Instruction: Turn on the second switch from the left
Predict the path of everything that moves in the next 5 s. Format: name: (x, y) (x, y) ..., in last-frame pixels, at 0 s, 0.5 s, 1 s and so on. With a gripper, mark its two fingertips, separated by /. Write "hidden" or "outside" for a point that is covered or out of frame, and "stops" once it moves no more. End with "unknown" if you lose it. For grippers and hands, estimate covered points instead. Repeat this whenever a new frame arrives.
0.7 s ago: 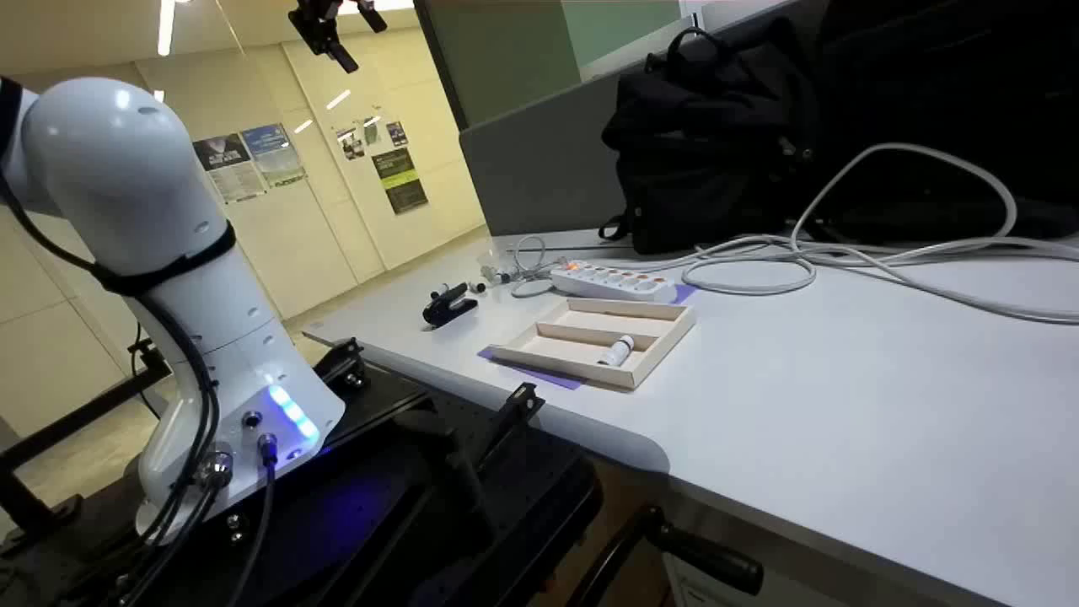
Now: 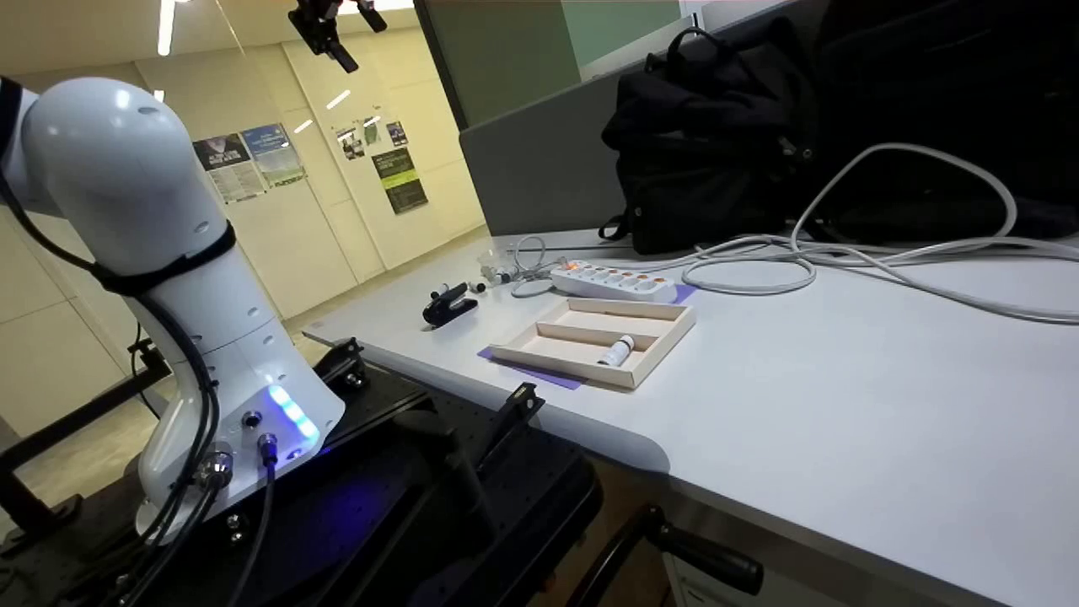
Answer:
gripper: (382, 28)/(355, 66) (382, 28)/(355, 66) (431, 17)/(403, 55) (513, 84)/(481, 109) (545, 125)/(513, 142) (569, 158)/(543, 172) (592, 216)/(582, 220) (593, 241)/(593, 241) (592, 256)/(592, 256) stops

